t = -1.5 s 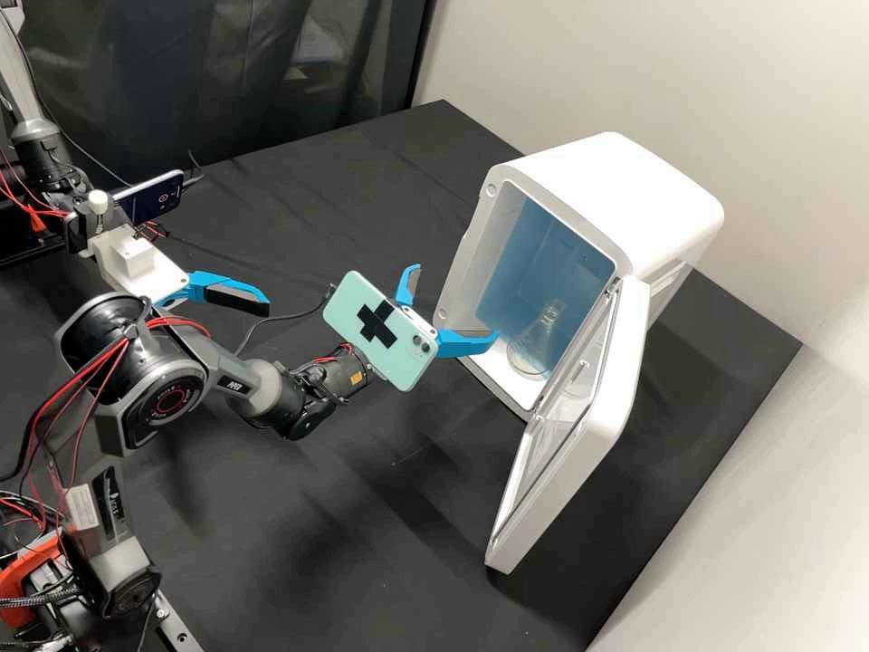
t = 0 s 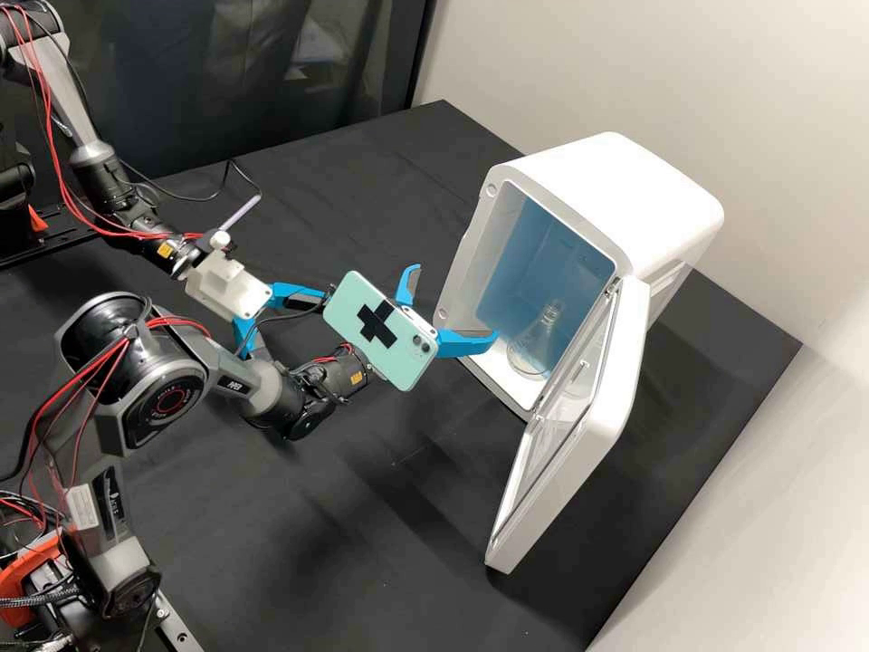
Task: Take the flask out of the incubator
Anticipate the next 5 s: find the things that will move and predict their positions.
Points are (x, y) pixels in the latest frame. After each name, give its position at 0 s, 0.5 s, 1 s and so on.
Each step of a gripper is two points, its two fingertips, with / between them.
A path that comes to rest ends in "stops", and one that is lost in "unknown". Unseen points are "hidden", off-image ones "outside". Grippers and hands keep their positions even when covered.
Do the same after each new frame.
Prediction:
robot's left gripper: (264, 366)/(322, 297) (296, 324)/(334, 259) (293, 308)/(327, 248) (285, 305)/(327, 244) (285, 305)/(327, 245) (285, 307)/(326, 247) stops
robot's right gripper: (492, 341)/(427, 281) (492, 341)/(427, 281) (492, 341)/(427, 281) (500, 341)/(438, 284) (526, 355)/(471, 300) (549, 371)/(500, 311) (556, 367)/(512, 307) (542, 357)/(493, 299) (531, 333)/(479, 275) (546, 340)/(498, 286) (558, 333)/(510, 287)

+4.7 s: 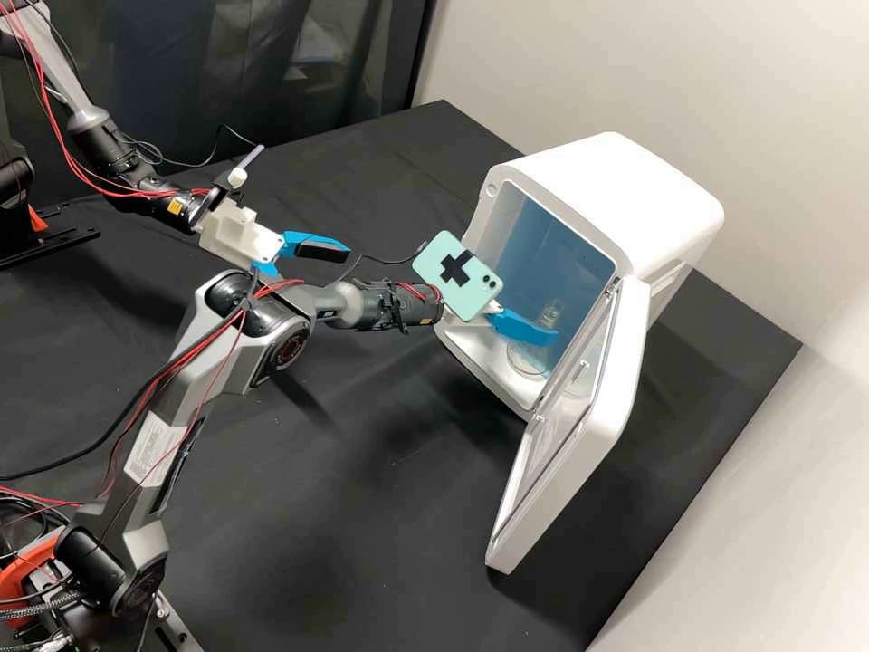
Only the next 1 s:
robot's right gripper: (552, 333)/(502, 284) (561, 334)/(513, 290) (568, 320)/(517, 285)

